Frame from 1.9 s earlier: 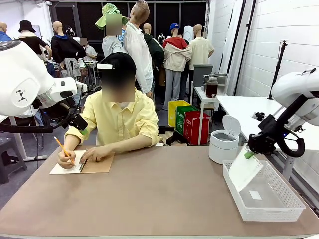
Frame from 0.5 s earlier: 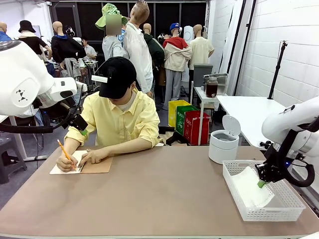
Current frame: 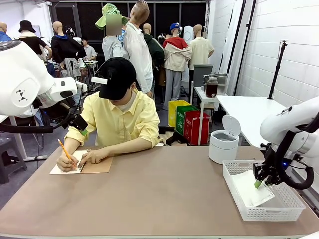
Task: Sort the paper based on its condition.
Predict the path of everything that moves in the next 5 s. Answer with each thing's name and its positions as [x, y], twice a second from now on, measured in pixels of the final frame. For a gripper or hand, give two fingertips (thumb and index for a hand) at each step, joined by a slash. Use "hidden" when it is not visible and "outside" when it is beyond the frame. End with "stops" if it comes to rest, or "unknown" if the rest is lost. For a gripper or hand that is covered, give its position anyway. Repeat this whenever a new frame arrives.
orange pencil: [67, 154] [64, 155] [64, 155] [64, 155] [63, 154] [63, 154] [61, 154] [61, 154] stops
hand on the left: [75, 163]/[73, 167] [73, 164]/[71, 168] [72, 164]/[70, 168] [71, 164]/[69, 168] [71, 164]/[69, 168] [70, 164]/[68, 168] [69, 164]/[67, 168] [69, 164]/[66, 168] [68, 164]/[65, 168] stops
robot's right gripper: [264, 190]/[258, 188] [278, 190]/[259, 185] [283, 179]/[259, 175] [284, 177]/[260, 173] [284, 177]/[260, 173] [277, 152]/[253, 150] [249, 128]/[230, 131] [233, 121]/[218, 125] [225, 117]/[212, 121] [223, 115]/[210, 119] [223, 115]/[210, 118]

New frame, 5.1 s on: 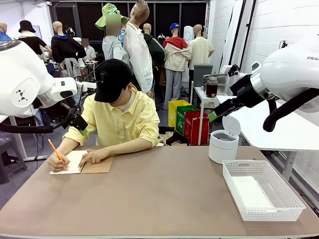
orange pencil: [58, 154] [57, 155] [56, 155] [54, 155] [54, 155] [53, 155] [51, 155] stops
hand on the left: [66, 164]/[64, 168] [65, 164]/[63, 168] [64, 164]/[62, 168] [62, 164]/[60, 168] [62, 164]/[60, 168] [61, 164]/[59, 168] [60, 164]/[58, 168] [60, 165]/[58, 168] [59, 165]/[57, 168] stops

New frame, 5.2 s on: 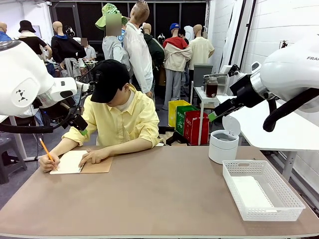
orange pencil: [49, 154] [49, 154] [49, 154] [49, 153] [72, 153] [106, 157] [120, 160] [126, 162] stops
hand on the left: [56, 165]/[54, 168] [56, 165]/[54, 169] [55, 165]/[53, 169] [54, 164]/[51, 169] [73, 158]/[68, 166] [73, 160]/[63, 170] [75, 162]/[67, 171] [77, 162]/[73, 169] [77, 162]/[75, 169] [79, 161]/[74, 171] [81, 162]/[70, 171]
hand on the right: [87, 150]/[79, 166] [87, 150]/[79, 166] [87, 150]/[79, 166] [87, 150]/[79, 166] [88, 149]/[84, 159] [108, 151]/[106, 157] [120, 154]/[119, 159] [124, 156]/[126, 160] [122, 158]/[128, 161] [101, 156]/[101, 164] [90, 156]/[86, 166]

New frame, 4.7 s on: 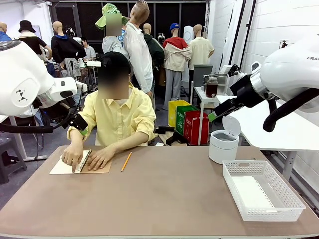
white notebook page: [74, 160] [74, 159] [80, 152] [91, 143] [81, 145] [86, 143] [101, 131] [103, 131] [121, 131] [119, 129] [114, 129]
hand on the left: [80, 161]/[73, 172] [82, 162]/[68, 171] [93, 154]/[84, 161] [109, 140]/[102, 148] [92, 143]/[81, 152] [96, 143]/[91, 150] [112, 128]/[111, 134] [109, 130]/[106, 134] [111, 129]/[117, 131] [108, 130]/[114, 132] [110, 128]/[114, 136]
hand on the right: [90, 156]/[87, 166] [90, 157]/[86, 166] [93, 159]/[89, 169] [93, 159]/[89, 169] [93, 159]/[89, 169] [93, 159]/[89, 169] [93, 159]/[89, 169] [108, 140]/[103, 147] [133, 132]/[126, 136] [131, 125]/[119, 132] [117, 130]/[110, 135]

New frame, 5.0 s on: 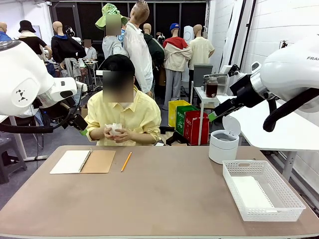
white notebook page: [114, 129] [111, 129] [112, 127] [109, 129] [104, 134] [102, 136] [103, 131] [101, 130] [108, 136] [129, 148] [137, 176]
hand on the left: [110, 128]/[114, 136] [110, 126]/[117, 134] [109, 121]/[114, 119] [105, 126]/[113, 128] [102, 129]/[108, 135] [100, 127]/[106, 134] [102, 121]/[108, 124] [98, 125]/[106, 128] [94, 131]/[99, 136] [95, 129]/[93, 137] [97, 140]/[95, 148]
hand on the right: [117, 130]/[110, 135] [112, 125]/[106, 131] [112, 124]/[102, 127] [109, 122]/[103, 126] [110, 130]/[102, 134] [107, 131]/[100, 138] [106, 123]/[97, 128] [102, 119]/[94, 122] [106, 125]/[101, 130] [123, 144]/[127, 151] [131, 171]/[129, 179]

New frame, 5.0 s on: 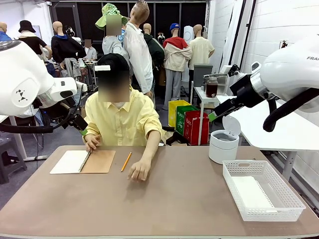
white notebook page: [137, 176] [136, 191] stops
orange pencil: [126, 162] [126, 162] [126, 162] [125, 161] [121, 156] [111, 150] [79, 143] [64, 153] [65, 155] stops
hand on the left: [97, 140]/[95, 148] [98, 139]/[96, 148] [93, 134]/[98, 140] [93, 132]/[98, 140] [97, 135]/[101, 142] [97, 137]/[99, 144] [82, 144]/[79, 149] [72, 161]/[70, 166] [74, 163]/[73, 168] stops
hand on the right: [131, 171]/[129, 179] [137, 178]/[146, 179] [139, 144]/[142, 150] [137, 145]/[141, 151] [127, 145]/[129, 151] [115, 143]/[117, 149] [99, 136]/[98, 144] [86, 152]/[81, 161] [86, 150]/[79, 165] stops
robot's right gripper: [223, 115]/[210, 118] [223, 115]/[210, 118] [220, 117]/[207, 121] [197, 127]/[186, 133] [186, 134]/[177, 143] [188, 132]/[179, 140] [173, 143]/[165, 153] [150, 160]/[146, 172] [147, 161]/[144, 174] [148, 162]/[145, 175] [144, 169]/[141, 182]

